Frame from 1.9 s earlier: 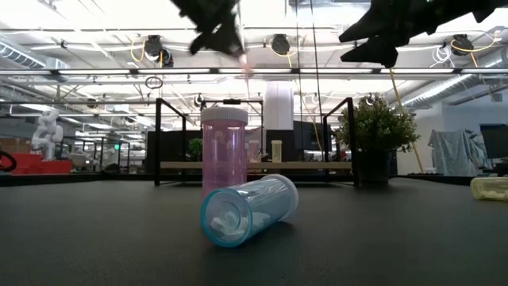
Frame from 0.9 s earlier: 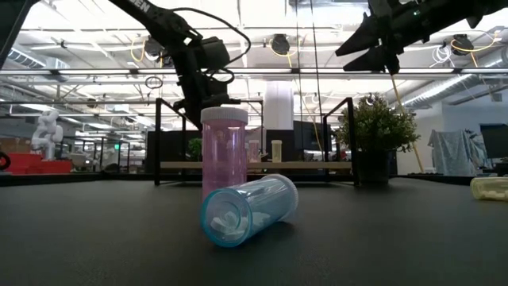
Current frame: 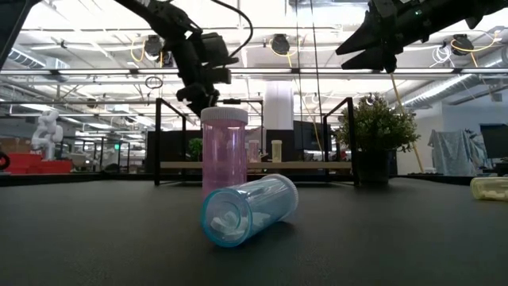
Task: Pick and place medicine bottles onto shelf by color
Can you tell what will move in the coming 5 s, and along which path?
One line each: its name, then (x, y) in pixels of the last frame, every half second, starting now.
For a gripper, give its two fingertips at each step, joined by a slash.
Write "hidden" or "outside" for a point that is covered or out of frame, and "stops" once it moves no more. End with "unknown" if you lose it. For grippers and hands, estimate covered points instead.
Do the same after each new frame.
left gripper: (204, 120)/(213, 118) (202, 136)/(210, 133) (201, 143)/(209, 140) (202, 142)/(210, 138) (214, 117)/(219, 114) (232, 82)/(239, 74) (254, 42)/(266, 23) (245, 16)/(253, 3) (191, 34)/(190, 21) (125, 50)/(127, 43) (94, 84)/(107, 84)
right gripper: (335, 52)/(341, 67) (336, 53)/(341, 67) (337, 54)/(342, 68) (338, 55)/(343, 70) (339, 51)/(344, 69) (357, 52)/(359, 74) (385, 56)/(383, 84) (420, 70)/(418, 98) (435, 56)/(440, 63) (381, 37)/(408, 34) (319, 56)/(366, 63)

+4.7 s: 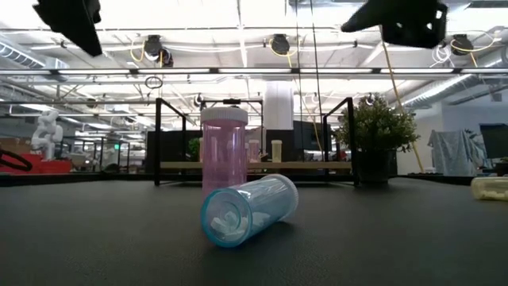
blue pill bottle: (249, 210) (249, 210) (249, 210) (260, 207) (285, 201) (302, 198) (305, 199) (312, 188) (314, 136) (287, 16) (297, 15)
left gripper: (95, 56)/(102, 53) (94, 103)/(110, 105) (92, 149)/(118, 157) (89, 179)/(123, 188) (83, 186)/(122, 191) (97, 189)/(132, 191) (125, 195)/(148, 194) (138, 184)/(154, 181) (166, 115)/(174, 111) (200, 13)/(207, 3) (262, 5)/(270, 1)
right gripper: (341, 29)/(381, 24) (304, 74)/(355, 90) (267, 119)/(330, 156) (265, 150)/(326, 194) (315, 161)/(355, 189) (324, 167)/(359, 187) (293, 178)/(338, 198) (306, 190)/(344, 198) (323, 148)/(346, 144) (283, 21)/(296, 32) (294, 19)/(297, 32)

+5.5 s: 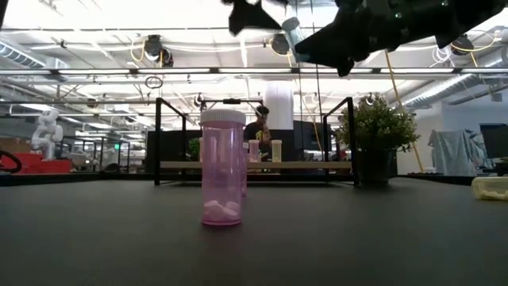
blue pill bottle: (296, 40) (296, 53) (290, 55) (284, 57) hidden hidden hidden hidden hidden hidden hidden
left gripper: (282, 29)/(288, 3) (289, 53)/(298, 33) (285, 53)/(292, 37) (281, 52)/(287, 40) (264, 76)/(270, 66) (244, 105)/(251, 98) (224, 134)/(231, 130) (220, 138)/(230, 135) (219, 137)/(233, 132) (229, 83)/(240, 77) (247, 45)/(252, 25)
right gripper: (294, 48)/(300, 58) (296, 61)/(302, 70) (296, 61)/(300, 71) (297, 60)/(298, 73) (298, 60)/(301, 73) (300, 59)/(305, 74) (301, 58)/(309, 74) (302, 60)/(310, 76) (302, 63)/(311, 79) (325, 71)/(329, 92) (341, 58)/(323, 83)

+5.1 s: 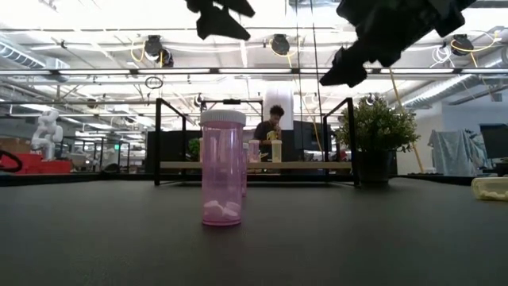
pink pill bottle: (237, 169) (237, 169) (237, 169) (239, 169) (249, 160) (266, 133) (284, 102) (287, 97) (287, 100) (282, 101) (270, 104)
left gripper: (250, 38)/(255, 15) (221, 29)/(213, 19) (208, 27)/(211, 22) (208, 31)/(212, 27) (209, 40)/(217, 17) (236, 57)/(246, 34) (271, 76)/(282, 59) (282, 88)/(295, 74) (283, 92)/(297, 82) (278, 93)/(290, 84) (266, 96)/(275, 90)
right gripper: (343, 57)/(320, 82) (275, 120)/(270, 116) (258, 182)/(253, 174) (241, 195)/(239, 187) (250, 188)/(248, 183) (267, 156)/(268, 155) (283, 118)/(289, 122) (285, 111)/(292, 116) (286, 113)/(293, 117) (290, 108)/(297, 114) (301, 80)/(311, 86)

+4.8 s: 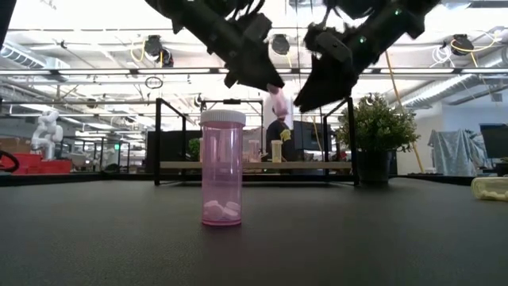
pink pill bottle: (279, 102) (263, 109) (257, 123) (251, 145) (250, 149) stops
left gripper: (275, 93)/(284, 85) (260, 102)/(268, 97) (257, 114)/(262, 111) (251, 137)/(257, 133) (248, 141)/(260, 141) (247, 143)/(260, 144) (248, 140)/(261, 139) (257, 118)/(266, 115) (271, 85)/(275, 81) (261, 79)/(266, 75) (250, 78)/(256, 74)
right gripper: (294, 103)/(300, 111) (304, 74)/(316, 79) (303, 86)/(317, 91) (307, 90)/(321, 94) (307, 90)/(321, 95) (308, 91)/(322, 96) (308, 91)/(322, 96) (349, 91)/(379, 90) (418, 90)/(474, 80) (470, 145)/(506, 141) (496, 188)/(506, 183)

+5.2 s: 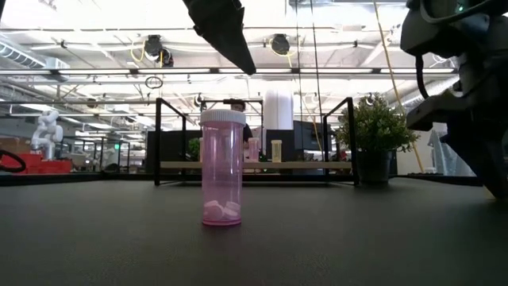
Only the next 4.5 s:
yellow pill bottle: (503, 190) (400, 126) (315, 69) (299, 36) (295, 28) (295, 27) (294, 32) (294, 36) (294, 36) (292, 40)
left gripper: (250, 75)/(256, 71) (270, 57)/(281, 40) (287, 40)/(301, 14) (291, 31)/(304, 11) (290, 23)/(302, 8) (289, 18)/(299, 6) (289, 27)/(298, 12) (288, 30)/(297, 15) (289, 29)/(296, 18) (286, 35)/(293, 24)
right gripper: (502, 199)/(506, 196) (399, 133)/(405, 135) (312, 73)/(319, 80) (293, 37)/(300, 46) (289, 30)/(295, 39) (288, 30)/(294, 39) (288, 34)/(295, 43) (288, 38)/(295, 47) (288, 38)/(295, 47) (294, 46)/(301, 57)

